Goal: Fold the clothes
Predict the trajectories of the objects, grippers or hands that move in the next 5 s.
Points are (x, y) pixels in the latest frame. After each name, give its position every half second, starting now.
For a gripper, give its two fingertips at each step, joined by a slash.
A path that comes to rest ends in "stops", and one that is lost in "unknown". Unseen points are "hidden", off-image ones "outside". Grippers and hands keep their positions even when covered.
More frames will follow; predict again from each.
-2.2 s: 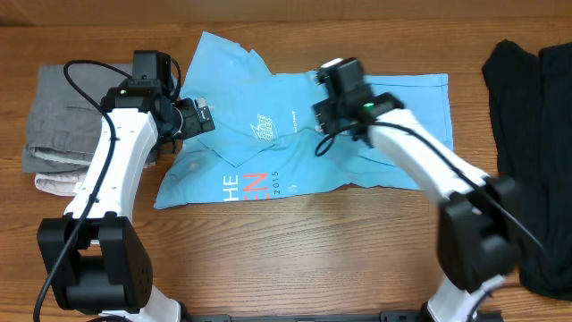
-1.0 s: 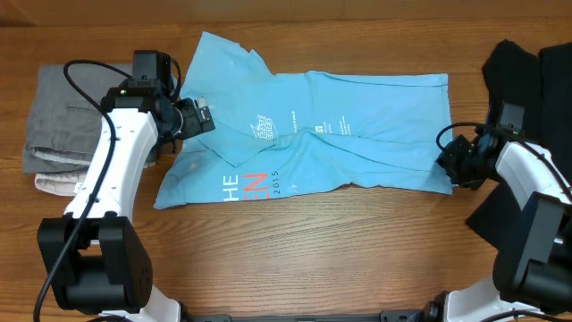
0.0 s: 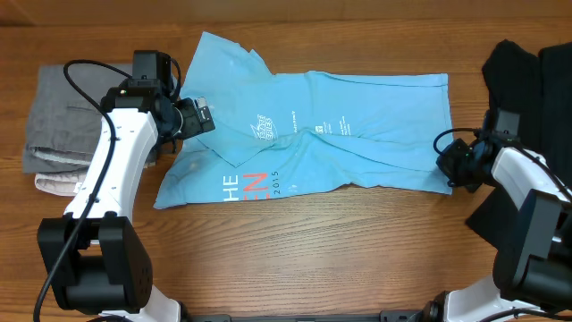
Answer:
robot's right gripper: (441, 167)/(443, 169) (450, 144)/(452, 145) (438, 127)/(440, 128) (428, 99)/(445, 112) (411, 96)/(421, 99) (388, 147)/(388, 147) (383, 156)/(383, 156) (381, 148)/(381, 148) (376, 133)/(380, 133) (369, 113)/(386, 114) (449, 118)/(457, 123)

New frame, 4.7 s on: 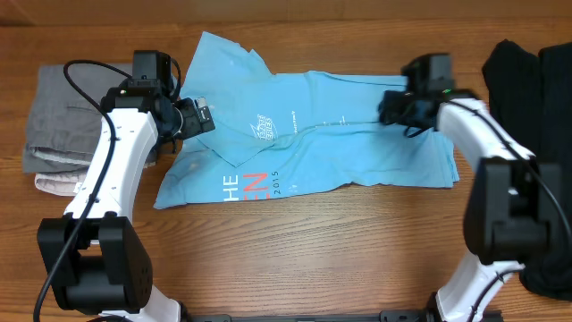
light blue printed T-shirt: (302, 131) (302, 131) (306, 135) (310, 138) stops
robot's left gripper: (167, 138)/(207, 122) (167, 138)/(207, 122) (167, 138)/(207, 122) (167, 138)/(207, 122) (167, 138)/(207, 122) (167, 138)/(207, 122) (167, 138)/(207, 122) (167, 138)/(207, 122) (167, 138)/(207, 122) (169, 115)/(208, 99) (183, 32)/(224, 21)
robot's right gripper: (379, 109)/(401, 113) (449, 150)/(449, 150) (440, 178)/(440, 178) (455, 191)/(455, 191) (473, 150)/(475, 152) (457, 143)/(457, 143) (439, 136)/(439, 136) (445, 127)/(452, 132) (427, 122)/(435, 126) (440, 82)/(453, 88) (441, 80)/(455, 86)

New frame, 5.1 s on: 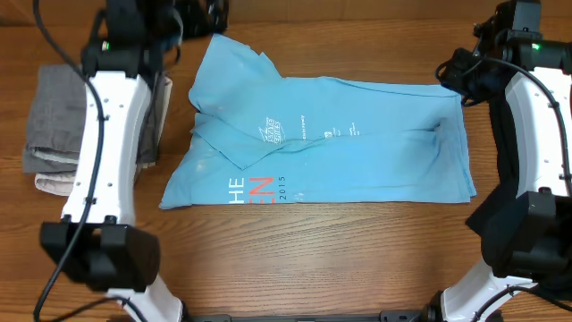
robot's left gripper: (186, 1)/outside (216, 34)/(254, 31) (200, 38)/(238, 37) (202, 31)/(234, 31) (203, 48)/(232, 48) (195, 44)/(224, 43) (195, 51)/(224, 50) (208, 51)/(224, 51) (215, 52)/(223, 52) (216, 52)/(223, 52) (221, 53)/(221, 53)
robot's right gripper: (441, 78)/(455, 84) (445, 58)/(459, 64) (452, 82)/(464, 88) (455, 81)/(467, 87) (455, 82)/(467, 87) (455, 82)/(467, 88) (453, 83)/(467, 89) (452, 83)/(466, 89) (452, 84)/(466, 89) (450, 85)/(465, 88) (453, 86)/(457, 87)

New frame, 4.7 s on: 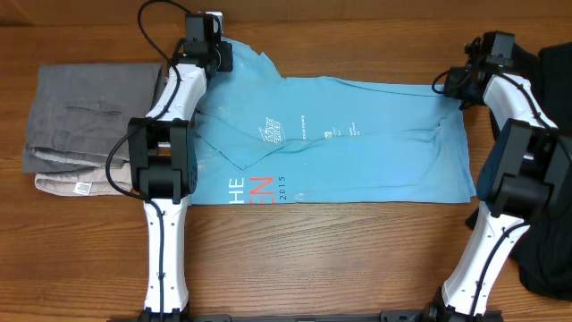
light blue printed T-shirt: (312, 140) (312, 140) (312, 141) (314, 146) (316, 158) (317, 162) stops
robot's left gripper: (216, 53)/(222, 53) (220, 54)/(221, 54) (217, 65)/(217, 65) (205, 70)/(205, 70) (198, 102)/(198, 102) (199, 126)/(199, 126) (187, 160)/(187, 160) (180, 165)/(180, 165) (182, 173)/(191, 172) (196, 130)/(198, 130) (231, 150)/(231, 150)
robot's right gripper: (448, 86)/(463, 89) (454, 87)/(455, 87) (450, 90)/(450, 90) (459, 94)/(459, 94) (477, 125)/(477, 125) (469, 146)/(469, 146) (472, 157)/(472, 157) (473, 164)/(473, 164) (462, 162)/(483, 175) (462, 135)/(464, 137) (446, 157)/(446, 157)

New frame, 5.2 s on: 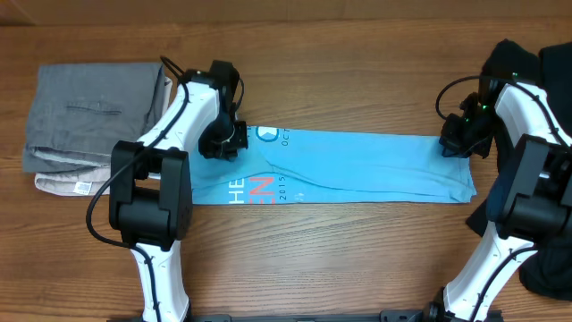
light blue printed T-shirt: (317, 166) (318, 160) (319, 150) (319, 150) (319, 150) (325, 151) (334, 151) (346, 149) (333, 148) (316, 148) (306, 149)
robot's left gripper: (233, 160)/(233, 160) (233, 159)/(233, 159) (236, 147)/(236, 147) (229, 100)/(229, 100) (205, 128)/(225, 124) (197, 133)/(219, 128) (166, 138)/(187, 131) (149, 144)/(174, 133) stops
robot's right gripper: (444, 155)/(444, 155) (443, 135)/(447, 137) (441, 123)/(449, 126) (463, 113)/(475, 119) (463, 147)/(485, 158) (452, 155)/(471, 164) (468, 161)/(468, 161) (504, 137)/(504, 137) (439, 116)/(439, 116) (369, 122)/(369, 122) (314, 148)/(320, 148)

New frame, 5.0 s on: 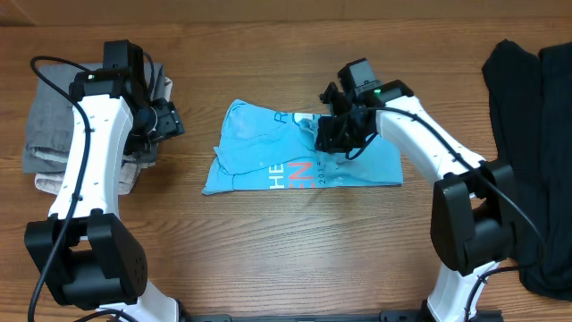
light blue printed T-shirt: (306, 149) (305, 149) (305, 149) (305, 149) (305, 149) (313, 149) (352, 146) (347, 144) (331, 142) (317, 142) (315, 144)
robot's right gripper: (314, 148)/(320, 148) (326, 143)/(349, 147) (386, 137)/(405, 138) (395, 133)/(414, 135) (384, 150)/(400, 152) (391, 152)/(391, 152) (437, 135)/(438, 136) (439, 116)/(439, 117) (374, 104)/(375, 104) (326, 105)/(326, 106) (297, 118)/(300, 118)

